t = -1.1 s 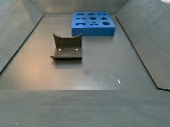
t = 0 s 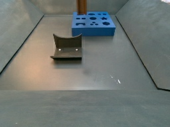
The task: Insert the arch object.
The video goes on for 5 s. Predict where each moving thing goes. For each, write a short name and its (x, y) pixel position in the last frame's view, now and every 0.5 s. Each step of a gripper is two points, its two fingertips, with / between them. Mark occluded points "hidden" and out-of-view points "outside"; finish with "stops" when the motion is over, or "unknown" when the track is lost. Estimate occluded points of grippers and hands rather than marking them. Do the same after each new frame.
brown arch peg: (82, 7) (80, 10) (80, 12) (80, 12) (80, 12) (81, 12) (81, 12) (81, 12) (81, 13) stops
robot gripper: outside outside outside (73, 1)/(85, 0) (73, 3)/(85, 2) (74, 7)/(86, 6) (74, 9)/(86, 8) (74, 9)/(86, 8) (74, 10)/(86, 9) (73, 12)/(85, 11) (74, 12)/(86, 12)

